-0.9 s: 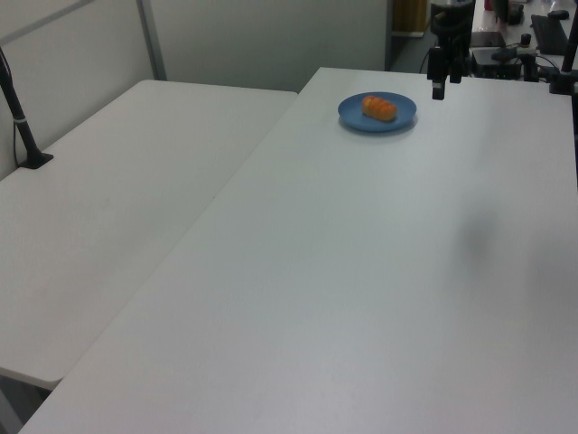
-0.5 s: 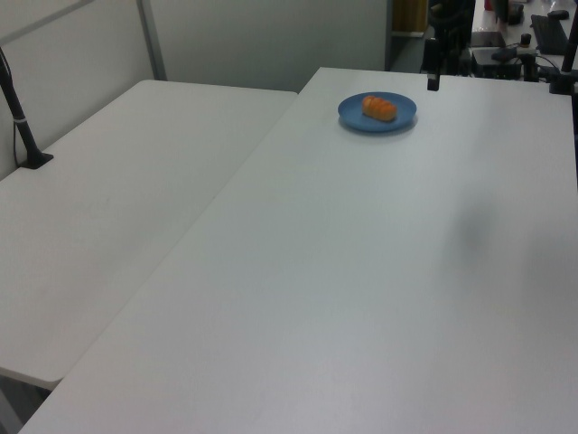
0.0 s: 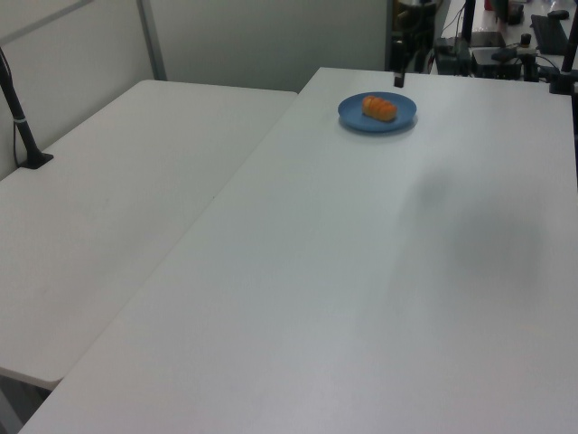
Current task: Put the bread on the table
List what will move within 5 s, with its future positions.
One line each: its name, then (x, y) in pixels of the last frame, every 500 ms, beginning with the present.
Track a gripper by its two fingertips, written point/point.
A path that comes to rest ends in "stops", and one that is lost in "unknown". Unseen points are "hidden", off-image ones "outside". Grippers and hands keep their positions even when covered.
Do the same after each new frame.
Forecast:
orange-brown bread: (379, 108) (379, 108) (379, 108) (379, 109) (375, 107) (378, 85) (414, 72) (468, 100) (478, 112) stops
gripper: (415, 73)/(396, 87) (398, 76)/(375, 86) (388, 86)/(365, 94) (389, 103)/(366, 111) (378, 107)/(373, 109) (381, 84)/(378, 85) (418, 68)/(416, 69) (480, 98)/(479, 100) (482, 111)/(482, 116) (485, 104)/(483, 123) (479, 89)/(474, 108)

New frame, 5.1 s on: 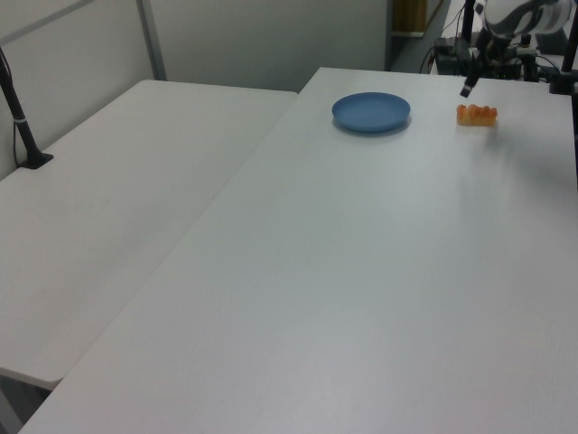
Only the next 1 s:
gripper: (473, 81)/(465, 97) (465, 51)/(450, 63) (453, 65)/(443, 79)

